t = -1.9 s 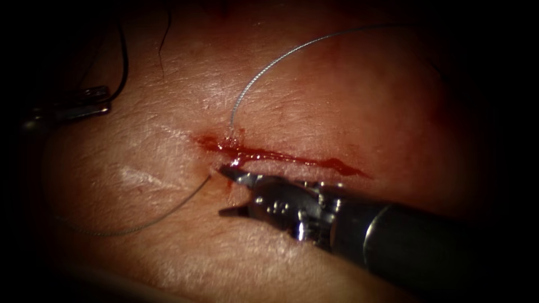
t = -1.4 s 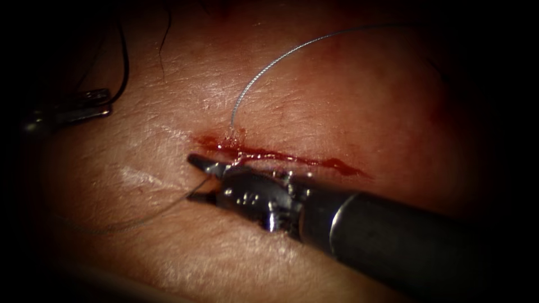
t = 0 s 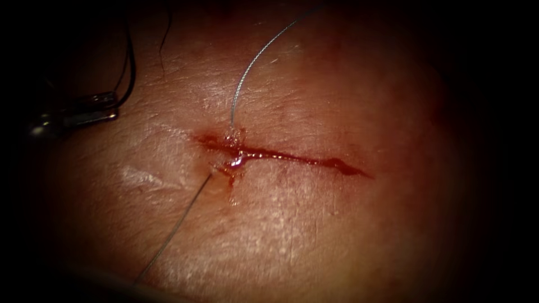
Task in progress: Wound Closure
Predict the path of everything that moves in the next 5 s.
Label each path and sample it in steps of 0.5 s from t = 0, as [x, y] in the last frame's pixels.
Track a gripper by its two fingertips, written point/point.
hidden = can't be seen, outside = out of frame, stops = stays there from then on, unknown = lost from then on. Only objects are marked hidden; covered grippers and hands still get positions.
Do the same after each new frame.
right gripper: outside outside [224, 162]/[223, 208] [209, 171]/[209, 202] [195, 181]/[195, 195] [188, 188]/[189, 197] outside outside [277, 228]/[276, 281] [212, 167]/[217, 212] [193, 163]/[198, 199]

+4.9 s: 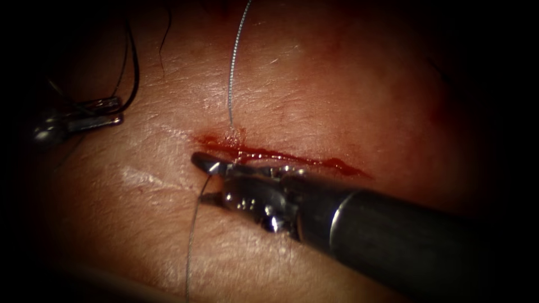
suture thread: [222, 151] [219, 156] [235, 131] [225, 147] [225, 147] [225, 147] [225, 147] [222, 152] stops
right gripper: [193, 157]/[200, 199] [192, 187]/[194, 196] outside outside [318, 252]/[318, 302] [239, 168]/[242, 215] [195, 154]/[201, 198] [197, 183]/[199, 198] outside outside outside

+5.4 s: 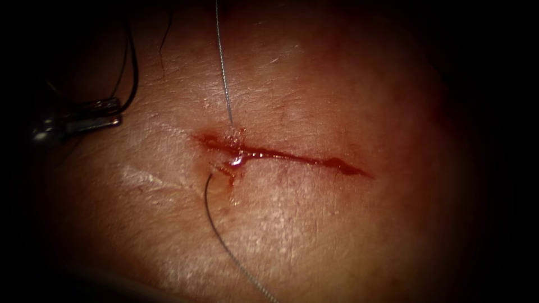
right gripper: outside [334, 168]/[330, 226] [234, 166]/[236, 211] outside outside outside outside outside [247, 165]/[250, 214] [215, 160]/[222, 206] [198, 201]/[205, 233]

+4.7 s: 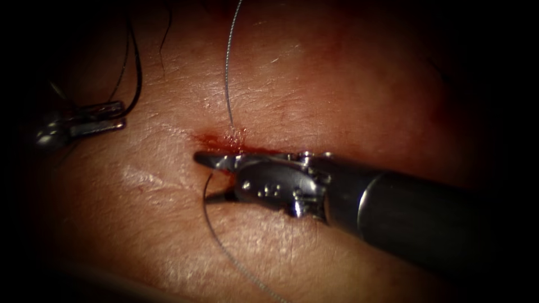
suture thread: [218, 162] [217, 169] [214, 178] [205, 192] [205, 192] [205, 192] [205, 190] [209, 178] [213, 172] [217, 162] [217, 162]
curved suture needle: [134, 89] [133, 90] [133, 90] [136, 91] [139, 93] [139, 93] [138, 93] [138, 93] [141, 92] [164, 86] [210, 82]
left gripper: [123, 105]/[125, 124] [122, 106]/[125, 124] [122, 106]/[125, 125] [125, 107]/[127, 126] [128, 109]/[131, 127] [128, 109]/[131, 127] [127, 109]/[131, 127] [127, 109]/[131, 127] [131, 109]/[135, 127] [160, 105]/[164, 120] [212, 103]/[217, 119]
right gripper: [195, 157]/[204, 200] [201, 230]/[206, 255] [211, 282]/[213, 298] [234, 219]/[238, 265] [255, 85]/[245, 137] [238, 86]/[226, 116] [224, 97]/[222, 105] [227, 53]/[225, 63] [231, 36]/[226, 51] [279, 20]/[264, 55] [376, 55]/[362, 90]

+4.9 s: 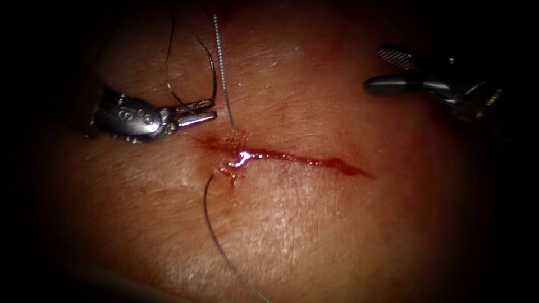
curved suture needle: [210, 81] [211, 84] [213, 88] [213, 90] [213, 91] [212, 91] [163, 84] [131, 76] [129, 71] stops
left gripper: [212, 103]/[216, 114] [212, 103]/[219, 135] [211, 104]/[222, 156] [218, 109]/[229, 158] [231, 117]/[238, 148] [248, 121]/[252, 138] [207, 109]/[209, 121] [159, 88]/[168, 127] [135, 69]/[156, 152] [192, 178]/[200, 241] [267, 286]/[259, 300]
right gripper: [379, 51]/[365, 85] [366, 75]/[352, 112] [352, 100]/[339, 140] [347, 111]/[334, 152] [346, 113]/[334, 155] [344, 115]/[330, 157] [341, 118]/[327, 159] [342, 120]/[329, 160] [345, 120]/[332, 161] [347, 118]/[335, 159] [349, 117]/[336, 158]

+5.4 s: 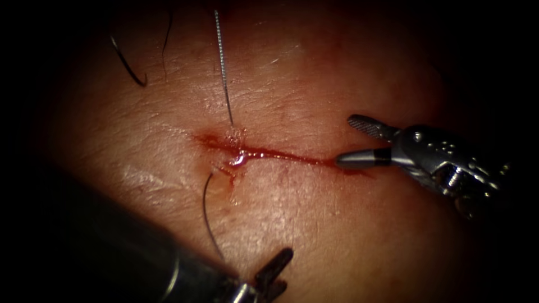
suture thread: [217, 162] [217, 162] [217, 162] [214, 174] [212, 183] [212, 181] [212, 179] [212, 181] [211, 184] [206, 181] [206, 181]
left gripper: [291, 251]/[286, 286] [259, 222]/[260, 278] [253, 260]/[251, 302] [311, 218]/[309, 271] [331, 208]/[329, 258] [351, 231]/[348, 279] [351, 260]/[350, 286] [314, 247]/[314, 260] [231, 185]/[233, 197] [205, 145]/[208, 160] [221, 117]/[224, 130]
right gripper: [349, 120]/[336, 160] [345, 123]/[334, 163] [344, 123]/[333, 164] [344, 125]/[332, 167] [352, 122]/[340, 163] [374, 114]/[363, 154] [375, 114]/[364, 153] [347, 113]/[335, 153] [280, 111]/[268, 154] [212, 123]/[200, 166] [167, 132]/[152, 175]

